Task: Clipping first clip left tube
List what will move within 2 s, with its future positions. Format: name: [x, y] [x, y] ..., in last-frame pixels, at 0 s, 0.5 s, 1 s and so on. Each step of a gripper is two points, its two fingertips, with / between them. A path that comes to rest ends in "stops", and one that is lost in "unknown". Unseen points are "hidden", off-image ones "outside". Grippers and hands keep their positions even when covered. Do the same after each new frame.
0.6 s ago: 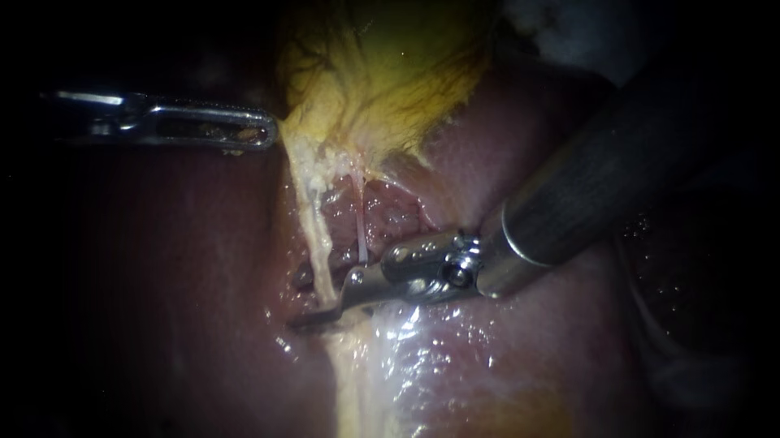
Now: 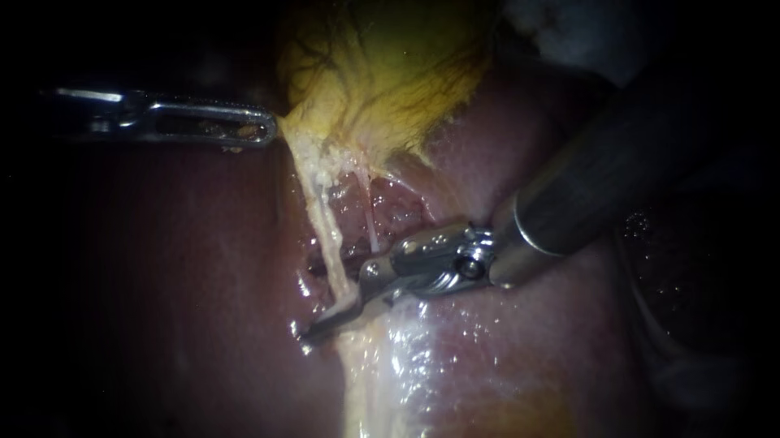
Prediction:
white surgical clip: [340, 292] [355, 275] [354, 297] [342, 332] [336, 335]
right gripper: [299, 341]/[308, 265] [326, 316]/[315, 263] [331, 345]/[314, 289] [326, 379]/[301, 330] [314, 375]/[296, 337]

